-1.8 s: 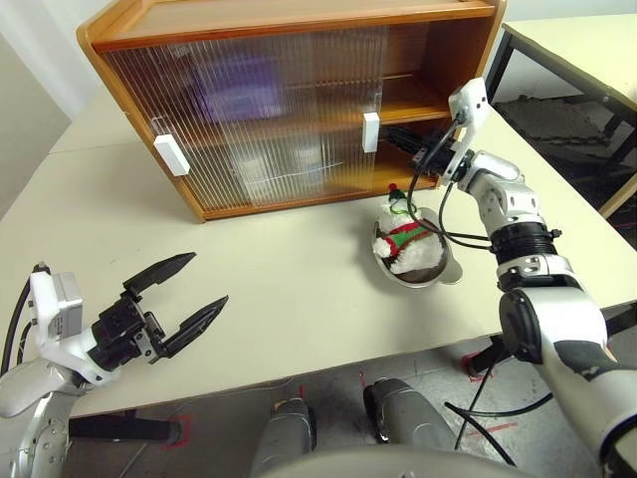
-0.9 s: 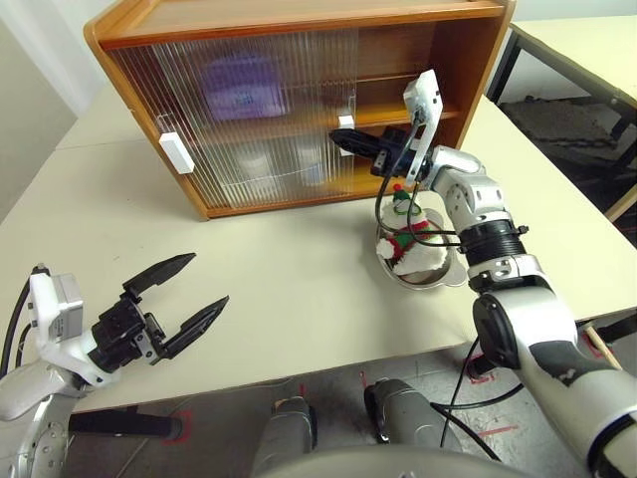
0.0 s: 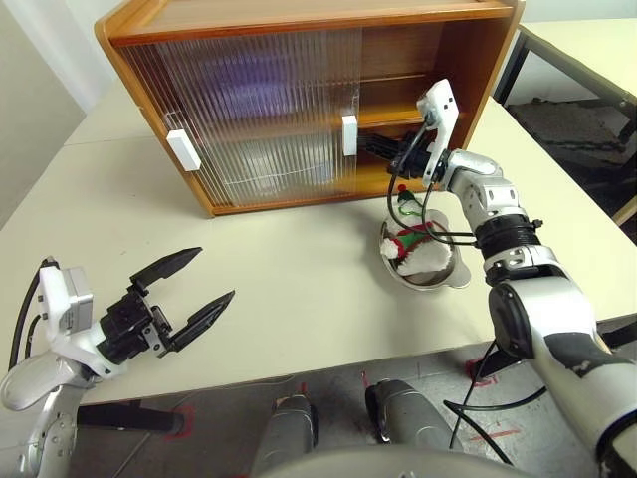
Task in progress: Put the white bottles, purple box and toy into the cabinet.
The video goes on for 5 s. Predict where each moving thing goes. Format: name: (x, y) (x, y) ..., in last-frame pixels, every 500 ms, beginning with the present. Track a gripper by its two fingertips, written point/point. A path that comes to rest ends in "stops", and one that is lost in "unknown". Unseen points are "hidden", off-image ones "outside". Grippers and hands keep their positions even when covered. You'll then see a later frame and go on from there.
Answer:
ribbed glass sliding door: (275, 115) (261, 116) (272, 115) (261, 116) (254, 116) (254, 116) (256, 116) (253, 116) (250, 116) (247, 116) (237, 117)
white plush toy: (415, 237) (415, 237) (423, 238) (415, 237) (410, 236) (410, 238) (413, 239) (410, 184) (407, 129) (404, 81) (406, 63)
steel bowl: (422, 251) (422, 251) (429, 252) (421, 251) (417, 251) (417, 252) (418, 252) (416, 251) (414, 250) (410, 248) (403, 246)
left gripper: (202, 248)/(235, 291) (202, 248)/(235, 291) (204, 248)/(237, 290) (206, 250)/(237, 293) (209, 251)/(239, 295) (218, 253)/(247, 297) (226, 254)/(254, 299) (223, 253)/(252, 298) stops
right gripper: (354, 141)/(356, 137) (342, 136)/(344, 132) (388, 145)/(396, 131) (405, 205)/(421, 185) (412, 240)/(432, 218) (405, 239)/(420, 225) (403, 238)/(413, 229) (402, 185)/(412, 177) (400, 132)/(412, 124) (399, 86)/(411, 78) (405, 74)/(415, 64)

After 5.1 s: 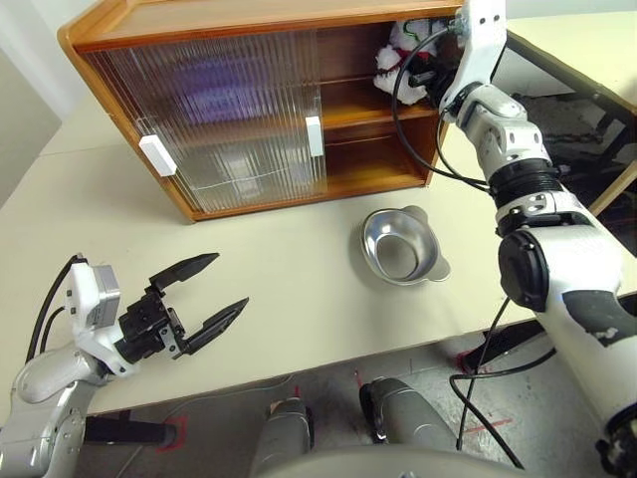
ribbed glass sliding door: (235, 117) (228, 120) (221, 121) (209, 123) (210, 124) (217, 122) (220, 122) (221, 122) (223, 123) (222, 123) (227, 122)
white plush toy: (406, 60) (400, 66) (393, 65) (380, 61) (371, 66) (365, 72) (362, 76) (357, 80) (353, 85) (351, 86) (356, 85)
steel bowl: (402, 246) (398, 247) (393, 248) (386, 249) (385, 250) (390, 249) (391, 249) stops
right gripper: (406, 72)/(416, 62) (393, 72)/(413, 62) (388, 72)/(407, 62) (381, 80)/(390, 63) (371, 80)/(383, 66) (363, 80)/(380, 69) (367, 102)/(395, 86) (394, 155)/(414, 132) (421, 209)/(432, 179) (430, 245)/(438, 217) (429, 259)/(442, 236)

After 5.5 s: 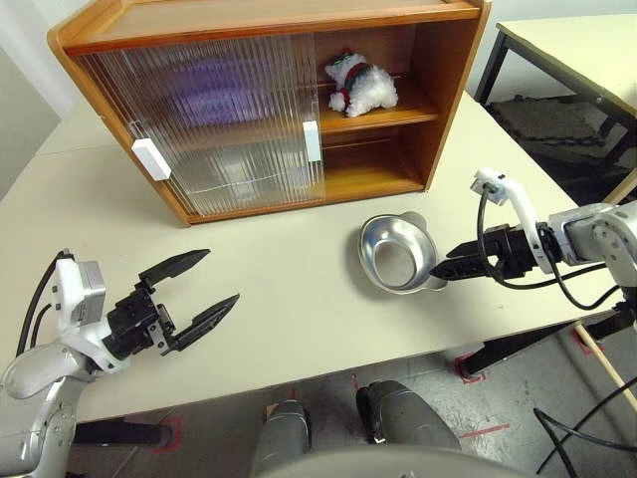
steel bowl: (399, 253) (401, 253) (396, 254) (382, 254) (374, 238) (369, 206) (374, 183) (374, 164) (362, 158) stops
left gripper: (210, 250)/(240, 294) (203, 240)/(235, 284) (191, 222)/(227, 263) (182, 217)/(220, 255) (181, 214)/(219, 253) (181, 215)/(219, 253) (182, 216)/(220, 254) (183, 217)/(221, 256) (183, 219)/(221, 258) (183, 219)/(221, 258) (185, 214)/(224, 253)
right gripper: (429, 273)/(446, 255) (426, 286)/(437, 276) (421, 285)/(428, 279) (419, 274)/(423, 271) (410, 234)/(413, 232) (403, 201)/(406, 199) (402, 180)/(405, 177) (397, 165)/(400, 162) (381, 158)/(384, 155) (375, 163)/(380, 159) (347, 192)/(350, 189)

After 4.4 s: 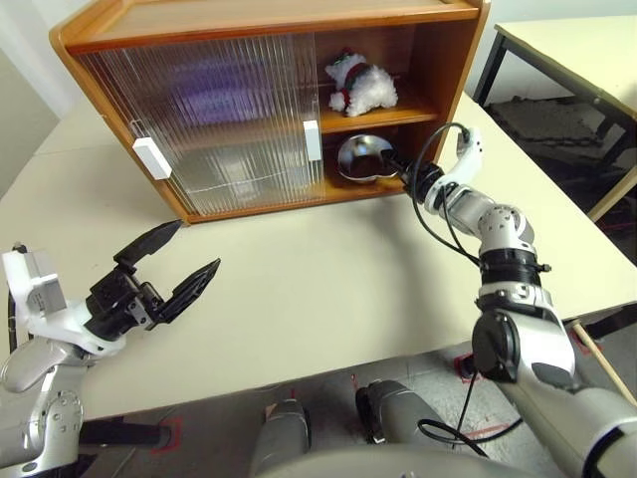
ribbed glass sliding door: (233, 121) (226, 122) (227, 122) (234, 119) (238, 118) (241, 117) (245, 116) (252, 115) (251, 116) (247, 117) (246, 117)
right gripper: (380, 154)/(385, 150) (355, 195)/(358, 192) (315, 180)/(317, 177) (300, 152)/(303, 149) (301, 145)/(304, 142) (301, 142)/(304, 140) (305, 138)/(308, 135) (310, 124)/(313, 122) (326, 114)/(329, 111) (290, 119)/(293, 116) (289, 151)/(292, 148)

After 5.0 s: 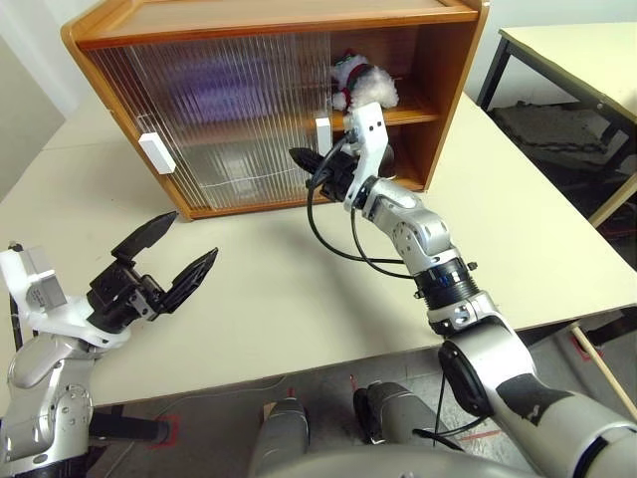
ribbed glass sliding door: (246, 117) (248, 116) (250, 116) (250, 116) (254, 116) (248, 117) (246, 118) (247, 118) (248, 117) (255, 116) (272, 115)
right gripper: (289, 151)/(292, 148) (313, 149)/(316, 146) (311, 142)/(314, 140) (305, 135)/(308, 132) (301, 124)/(304, 122) (301, 108)/(304, 105) (266, 122)/(269, 119) (281, 133)/(284, 130) (300, 138)/(303, 136) (309, 139)/(312, 137) (323, 134)/(326, 131)

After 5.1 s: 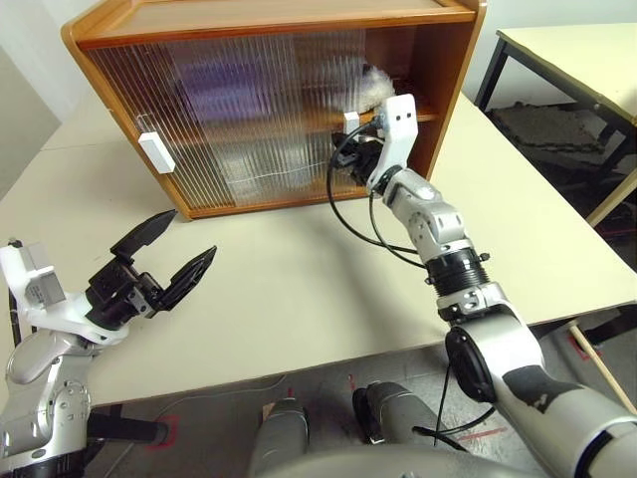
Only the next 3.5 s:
ribbed glass sliding door: (279, 114) (326, 111) (373, 109) (372, 109) (374, 106) (382, 96) (388, 89) (388, 93)
white plush toy: (361, 85) (362, 86) (362, 87) (359, 87) (361, 83) (372, 73) (378, 69) (378, 72)
steel bowl: (365, 157) (367, 156) (368, 154) (366, 155) (368, 152) (376, 144) (381, 141) (381, 142)
left gripper: (176, 210)/(216, 246) (176, 210)/(216, 245) (176, 209)/(216, 244) (171, 214)/(212, 247) (119, 238)/(169, 252) (28, 260)/(95, 248) (26, 258)/(96, 246) (14, 267)/(85, 251)
right gripper: (331, 135)/(334, 133) (371, 131)/(374, 129) (411, 127)/(414, 125) (401, 142)/(406, 138) (418, 172)/(432, 166) (504, 185)/(526, 181) (541, 167)/(563, 165) (518, 160)/(538, 158)

